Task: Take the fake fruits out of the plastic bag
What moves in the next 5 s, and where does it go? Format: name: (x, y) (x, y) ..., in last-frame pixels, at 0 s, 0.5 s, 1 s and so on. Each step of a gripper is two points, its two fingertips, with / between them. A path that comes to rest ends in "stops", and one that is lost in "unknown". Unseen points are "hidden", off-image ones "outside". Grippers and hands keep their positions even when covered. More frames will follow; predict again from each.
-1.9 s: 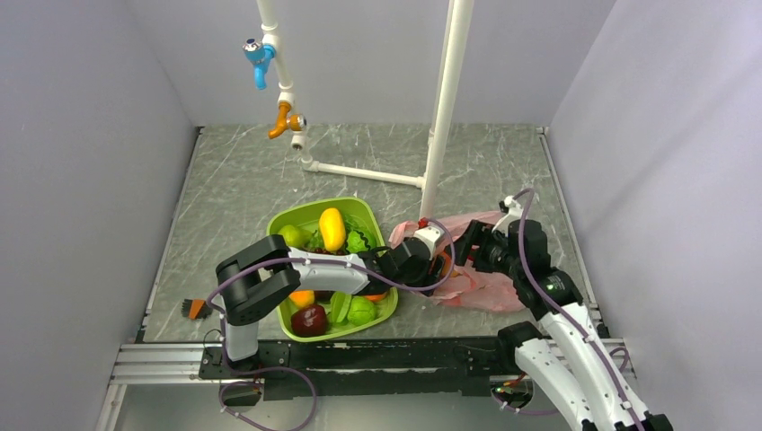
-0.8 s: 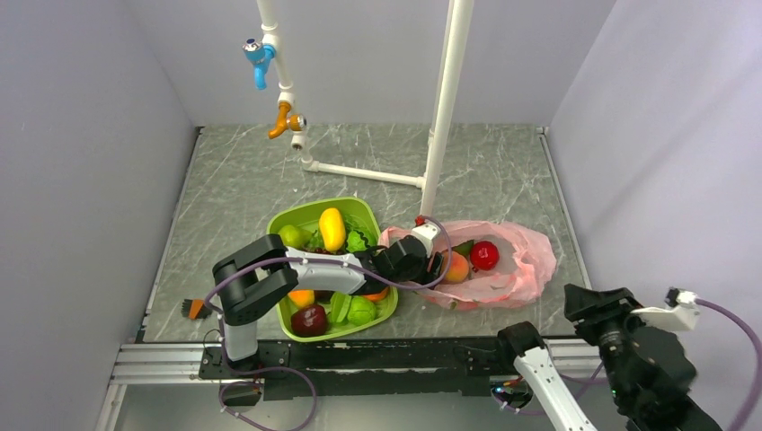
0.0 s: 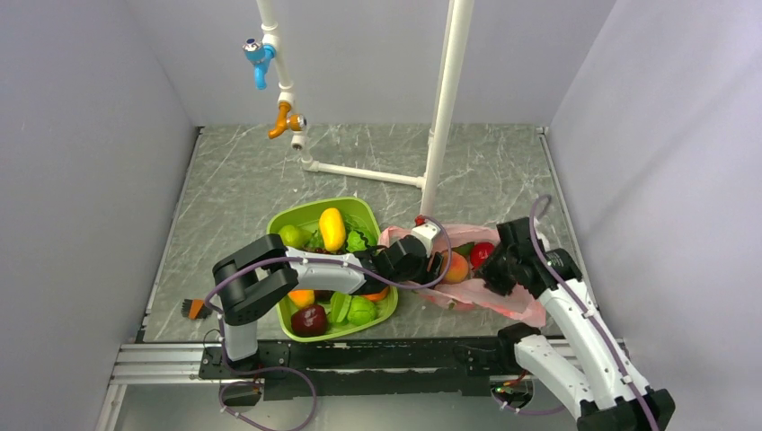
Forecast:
fake peach: (452, 267) (447, 267) (441, 257) (441, 256) (438, 255) (437, 256) (440, 259) stops
bright red fake apple: (482, 256) (474, 275) (472, 261) hidden hidden (454, 248) (461, 262) (465, 265) stops
robot's left gripper: (420, 268)/(439, 280) (412, 258)/(432, 270) (419, 242)/(438, 256) (428, 244)/(446, 261) (449, 267)/(454, 279) (448, 303)/(455, 326) (457, 267)/(469, 281) (437, 252)/(455, 269) (434, 247)/(456, 265) (431, 241)/(451, 259) (430, 241)/(452, 260)
robot's right gripper: (477, 275)/(486, 283) (485, 298)/(489, 306) (462, 275)/(474, 287) (439, 276)/(450, 280) (429, 296)/(441, 301) (436, 276)/(450, 281) (459, 288)/(466, 293) (470, 292)/(474, 295) (472, 290)/(476, 293) stops

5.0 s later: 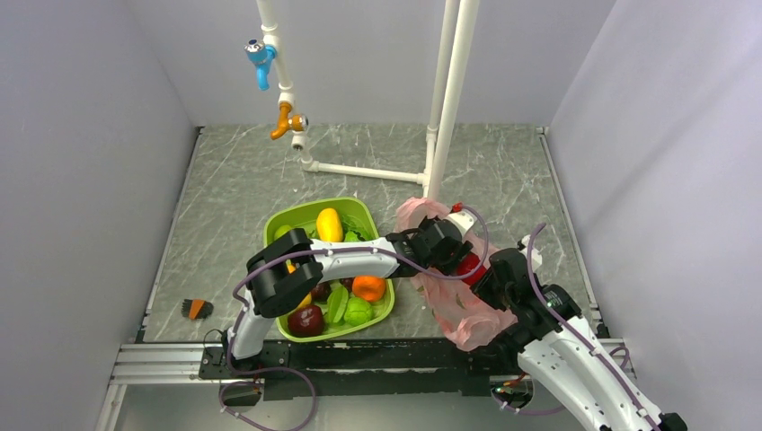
fake peach: (444, 258) (445, 258) (443, 262) (448, 272) (459, 282) (410, 254) (358, 237) (345, 259) (337, 279) (337, 279) hidden
robot's left gripper: (430, 241)/(452, 260) (433, 241)/(452, 259) (427, 249)/(444, 267) (442, 262)/(457, 281) (455, 268)/(458, 289) (410, 240)/(411, 265) (323, 230)/(346, 242) (317, 261)/(340, 269) (315, 255)/(347, 265) (352, 250)/(373, 270) (438, 268)/(455, 297)
robot's right gripper: (473, 286)/(478, 290) (473, 286)/(478, 289) (474, 286)/(478, 289) (474, 286)/(478, 289) (474, 286)/(478, 289) (474, 286)/(478, 289) (473, 286)/(478, 290) (473, 286)/(478, 290) (470, 282)/(482, 291) (479, 277)/(494, 291) (499, 272)/(511, 285)

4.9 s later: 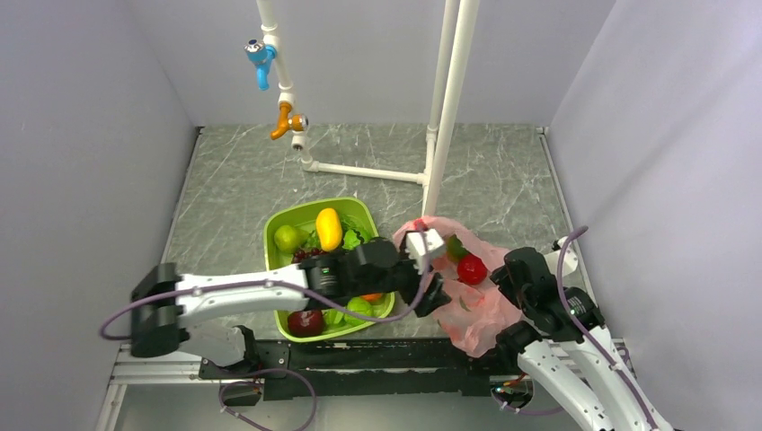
bright red fake apple: (472, 269) (474, 273) hidden hidden hidden (466, 281) (421, 281) (338, 264) hidden (310, 231) (309, 230)
robot's left gripper: (433, 269)/(450, 298) (456, 261)/(476, 287) (461, 252)/(483, 278) (463, 257)/(477, 274) (463, 263)/(478, 282) (459, 271)/(473, 290) (415, 271)/(426, 294) (310, 254)/(334, 263) (284, 223)/(307, 223) (297, 225)/(321, 225) (288, 220)/(321, 219)
robot's right gripper: (497, 271)/(509, 284) (521, 262)/(530, 274) (518, 256)/(540, 279) (532, 247)/(560, 275) (532, 239)/(561, 267) (522, 238)/(551, 265) (507, 236)/(536, 261) (502, 237)/(531, 261) stops

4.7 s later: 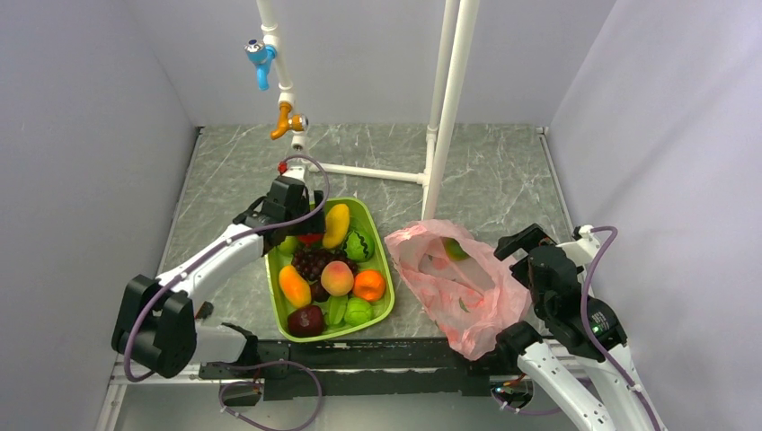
pink plastic bag: (460, 283) (460, 283) (460, 283) (461, 284) (463, 284) (467, 276) (470, 268) (468, 268) (464, 268) (467, 266) (471, 264)
robot's left gripper: (293, 223)/(323, 223) (299, 240)/(327, 240) (349, 274)/(368, 290) (433, 269)/(449, 290) (453, 267)/(465, 284) (442, 241)/(463, 261) (448, 242)/(469, 262) (449, 243)/(461, 255) (441, 239)/(462, 257) (456, 228)/(480, 246) (453, 231)/(472, 246)
robot's right gripper: (503, 239)/(531, 263) (501, 239)/(530, 263) (494, 239)/(523, 262) (500, 238)/(528, 262) (533, 234)/(559, 260) (533, 236)/(559, 262) (532, 237)/(559, 262) (531, 237)/(558, 262) (515, 238)/(543, 262) (508, 227)/(536, 251) (516, 228)/(544, 253)

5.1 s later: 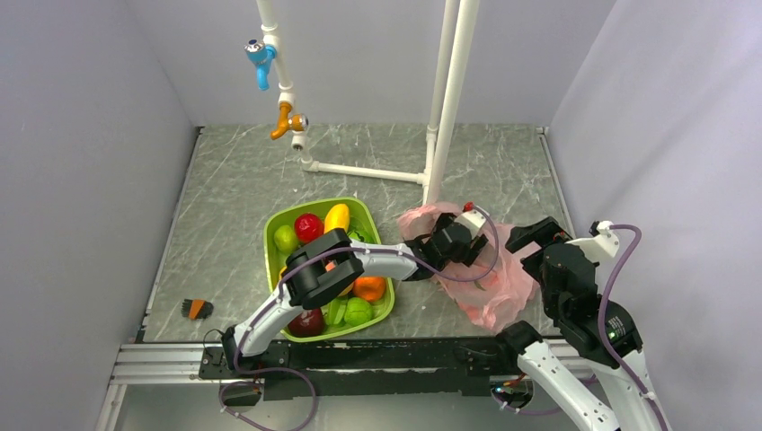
robot's left gripper: (451, 228)/(474, 245) (461, 221)/(480, 233) (461, 220)/(474, 229) (448, 227)/(457, 234) (452, 224)/(470, 239) (452, 227)/(472, 244) (452, 228)/(473, 245) (440, 236)/(460, 253) (441, 236)/(461, 253) (441, 236)/(461, 253) (444, 229)/(465, 248)
robot's right gripper: (516, 228)/(544, 253) (518, 228)/(546, 254) (518, 229)/(546, 254) (507, 231)/(536, 255) (501, 209)/(519, 233) (481, 211)/(495, 230) (474, 227)/(487, 240) (487, 209)/(500, 224) (486, 188)/(500, 203) (475, 171)/(489, 185) (453, 207)/(466, 218)

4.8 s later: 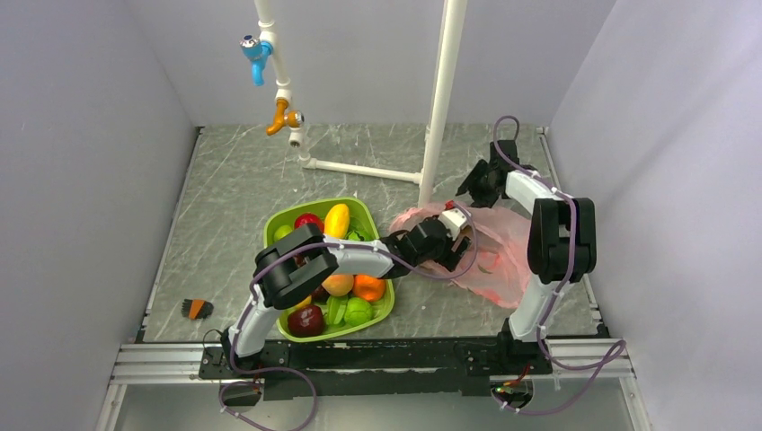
pink plastic bag: (473, 252) (470, 259) (468, 266) (465, 272) (465, 274) (464, 275) (458, 273) stops
dark green fake lime: hidden hidden hidden hidden (450, 263) (430, 283) (366, 267) hidden hidden hidden (306, 276)
robot's left gripper: (442, 234)/(462, 253) (443, 229)/(464, 249) (441, 233)/(459, 249) (447, 235)/(464, 252) (445, 261)/(456, 276) (435, 276)/(441, 298) (334, 258)/(356, 273) (296, 260)/(323, 267) (293, 268)/(320, 274) (286, 262)/(322, 268) (254, 209)/(293, 217)
robot's right gripper: (457, 194)/(470, 205) (450, 219)/(461, 229) (451, 220)/(461, 230) (471, 207)/(489, 219) (474, 213)/(495, 224) (467, 217)/(488, 227) (460, 220)/(482, 228) (455, 218)/(484, 228) (455, 218)/(484, 228) (456, 219)/(486, 229) (495, 194)/(530, 208)

